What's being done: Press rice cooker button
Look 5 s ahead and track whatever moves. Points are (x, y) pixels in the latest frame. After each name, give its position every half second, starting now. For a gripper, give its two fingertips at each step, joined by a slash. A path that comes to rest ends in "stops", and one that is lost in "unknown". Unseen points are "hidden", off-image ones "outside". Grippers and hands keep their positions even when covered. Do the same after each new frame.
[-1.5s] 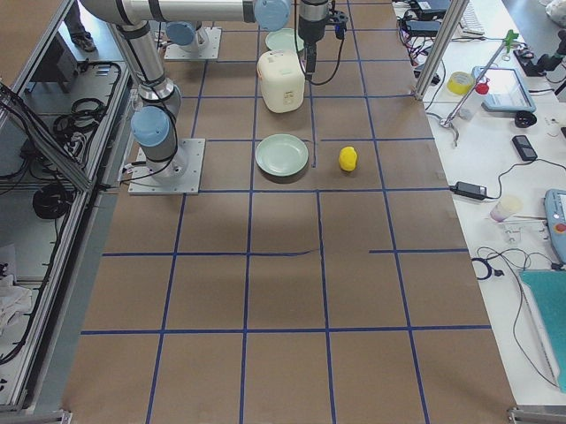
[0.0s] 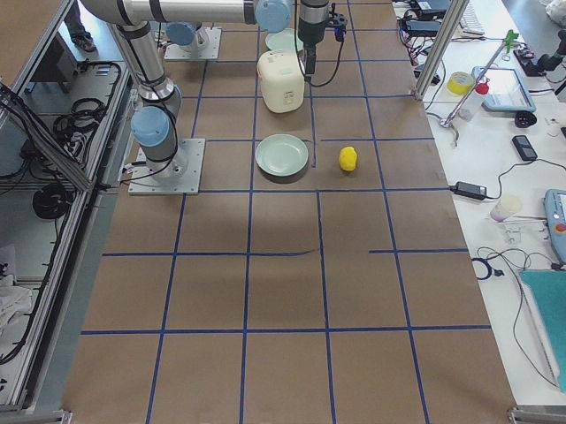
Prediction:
robot gripper: (309, 76)/(309, 74) (308, 74)/(308, 72) (307, 71)/(307, 70) (297, 62)/(297, 61) (288, 54)/(288, 52) (289, 55)/(289, 54) (290, 57)/(290, 55) (289, 61)/(289, 60) (289, 64)/(289, 62) stops

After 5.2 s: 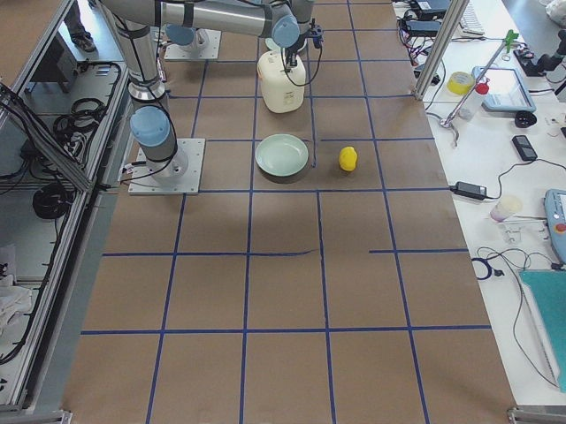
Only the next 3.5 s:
cream rice cooker: (281, 81) (281, 80) (281, 74) (280, 66) stops
robot gripper: (290, 68)/(290, 66) (289, 57)/(289, 55) (300, 59)/(300, 57) (312, 63)/(312, 61) (313, 69)/(313, 67) (314, 75)/(314, 73) stops

